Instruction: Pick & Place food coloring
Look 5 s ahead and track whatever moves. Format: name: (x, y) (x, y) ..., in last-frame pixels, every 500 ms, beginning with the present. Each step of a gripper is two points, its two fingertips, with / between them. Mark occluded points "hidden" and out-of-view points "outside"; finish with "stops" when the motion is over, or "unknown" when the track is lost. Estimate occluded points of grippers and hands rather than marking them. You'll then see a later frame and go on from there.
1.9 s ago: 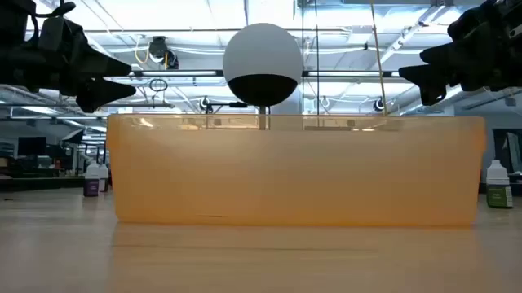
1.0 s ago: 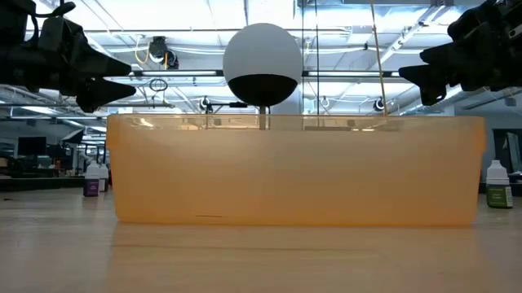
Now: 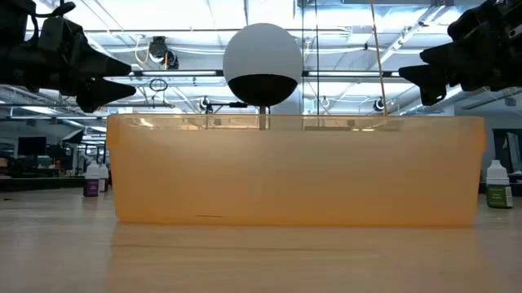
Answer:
robot's right gripper: (421, 74)/(405, 88) (421, 74)/(405, 88) (411, 65)/(399, 82) (411, 44)/(398, 62) (443, 102)/(439, 113) (473, 155)/(464, 156) (491, 178)/(484, 179) (489, 200)/(488, 198) (491, 202)/(491, 201) (431, 162)/(430, 166) outside/(332, 6)

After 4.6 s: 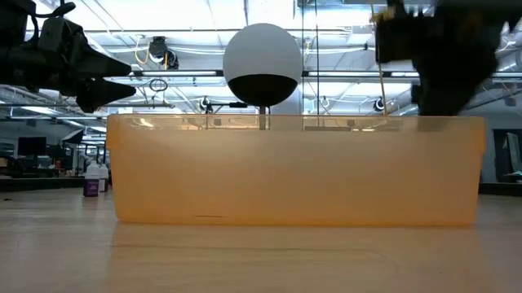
robot's right gripper: (414, 129)/(413, 133) outside (315, 148)/(313, 148) (332, 205)/(329, 204) (319, 159)/(318, 160) (494, 69)/(492, 77) outside outside outside outside outside

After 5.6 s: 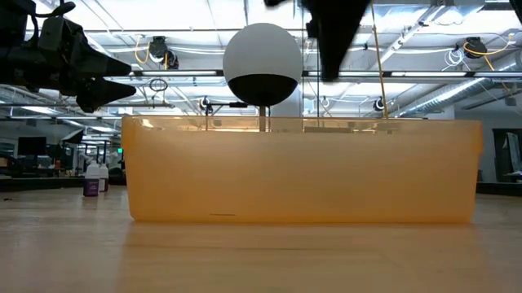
robot's right gripper: (339, 91)/(338, 93) (388, 197)/(384, 195) (392, 209)/(385, 203) (396, 112)/(395, 120) outside outside outside outside (484, 101)/(482, 105) outside (329, 57)/(329, 60)

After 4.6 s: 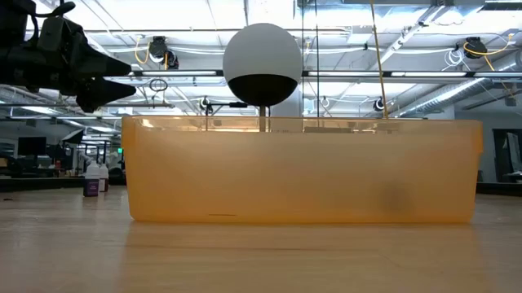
robot's right gripper: outside (339, 81)/(338, 84) (376, 177)/(373, 176) (370, 189)/(368, 189) (365, 164)/(364, 167) (481, 53)/(479, 72) outside outside outside outside outside

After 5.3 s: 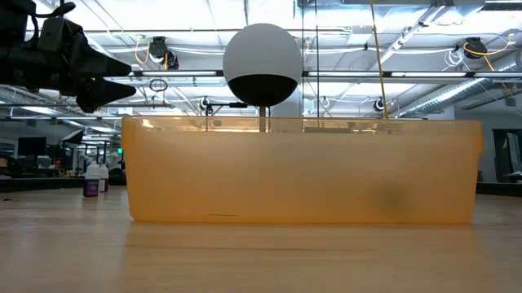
robot's right gripper: outside outside outside (352, 106)/(352, 108) (357, 174)/(357, 175) (355, 181)/(355, 182) (436, 97)/(439, 110) outside outside outside outside

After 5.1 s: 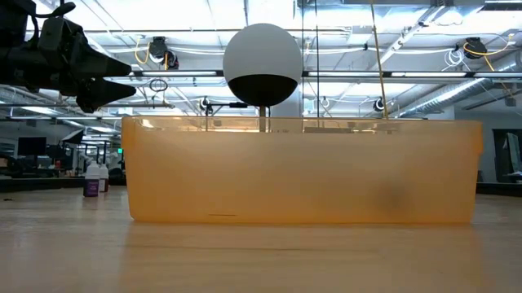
orange food coloring bottle: hidden hidden hidden (301, 1) (337, 78) hidden hidden hidden hidden hidden hidden
robot's right gripper: outside outside (461, 50)/(459, 54) outside (341, 89)/(341, 91) (355, 163)/(355, 163) (356, 183)/(355, 183) (354, 185)/(353, 184) (387, 136)/(386, 143) outside outside

